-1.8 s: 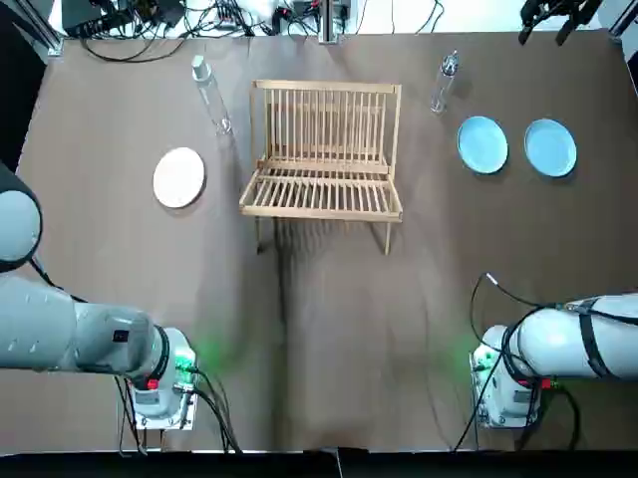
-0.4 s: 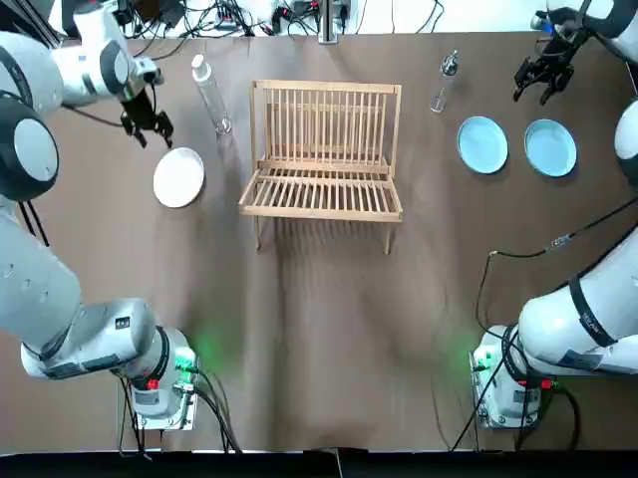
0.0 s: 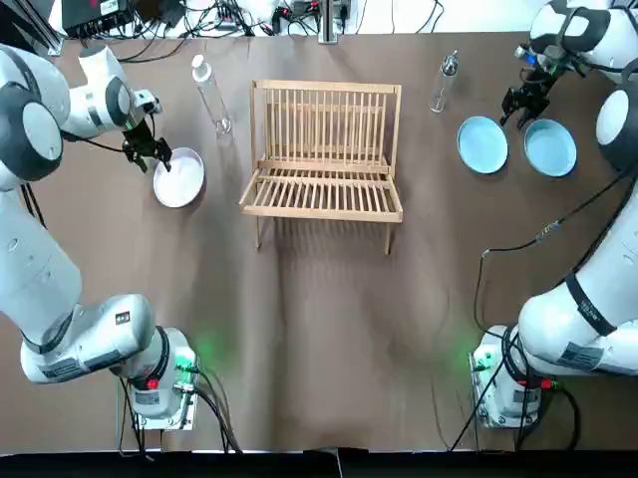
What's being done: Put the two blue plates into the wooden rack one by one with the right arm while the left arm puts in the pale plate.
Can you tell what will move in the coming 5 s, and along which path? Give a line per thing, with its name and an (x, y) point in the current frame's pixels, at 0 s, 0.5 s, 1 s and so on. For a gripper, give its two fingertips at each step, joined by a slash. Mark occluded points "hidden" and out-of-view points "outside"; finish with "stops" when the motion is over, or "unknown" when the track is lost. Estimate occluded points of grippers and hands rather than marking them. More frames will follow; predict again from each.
pale plate: (179, 177) (180, 177) (181, 175) (177, 160) (179, 148) (223, 158) (253, 179) (262, 178) (272, 177) (279, 176) (279, 176)
blue plate: (482, 144) (482, 144) (482, 144) (483, 141) (484, 137) (481, 135) (439, 160) (412, 167) (386, 174) (369, 179) (371, 182)
left gripper: (146, 171)/(169, 170) (153, 179)/(169, 178) (159, 177)/(162, 176) (150, 163)/(153, 162) (147, 152)/(150, 150) (189, 156)/(192, 155) (217, 173)/(221, 171) (221, 172)/(233, 168) (225, 170)/(245, 166) (212, 152)/(240, 146) (170, 101)/(203, 93)
right gripper: (501, 124)/(519, 128) (501, 138)/(512, 143) (499, 145)/(507, 148) (502, 142)/(507, 145) (505, 138)/(508, 140) (504, 135)/(507, 136) (469, 158)/(473, 158) (441, 166)/(445, 167) (414, 175)/(417, 177) (394, 181)/(400, 185) (392, 176)/(406, 186)

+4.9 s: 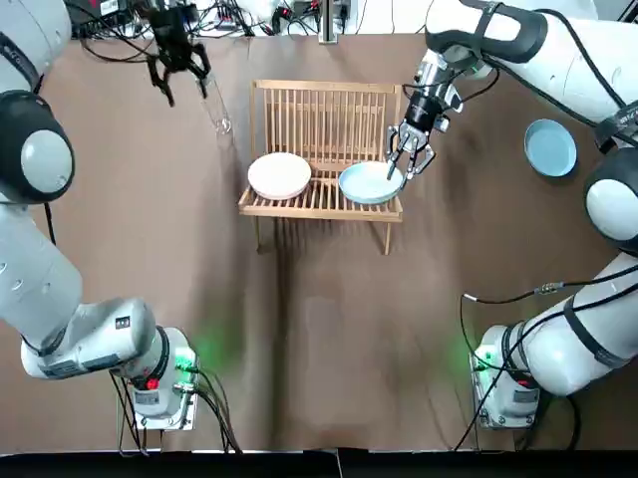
blue plate: (550, 147) (550, 147) (550, 147) (550, 147) (550, 147) (550, 147) (550, 147) (549, 149) (536, 156) (523, 155) (522, 145)
left gripper: (172, 106)/(205, 98) (157, 69)/(190, 65) outside outside outside outside outside outside outside outside outside
right gripper: (389, 179)/(402, 189) (413, 152)/(432, 165) (452, 131)/(475, 141) (500, 113)/(524, 119) (543, 109)/(568, 113) (565, 136)/(588, 141) (564, 149)/(581, 154) (566, 158)/(573, 161) (557, 160)/(560, 163) (545, 158)/(548, 160) (547, 149)/(550, 151)

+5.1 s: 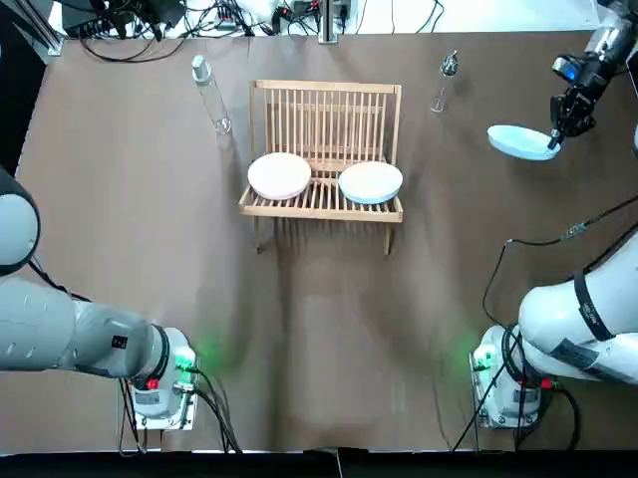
blue plate: (523, 142) (506, 164) (447, 174) (402, 176) (371, 177) stops
right gripper: (550, 147)/(553, 149) (540, 160)/(544, 161) (481, 170)/(485, 172) (432, 178)/(435, 180) (402, 184)/(405, 186) (394, 182)/(398, 184) (392, 169)/(401, 175) (416, 128)/(429, 137) (450, 87)/(470, 98) (487, 47)/(515, 58) (519, 9)/(554, 21)

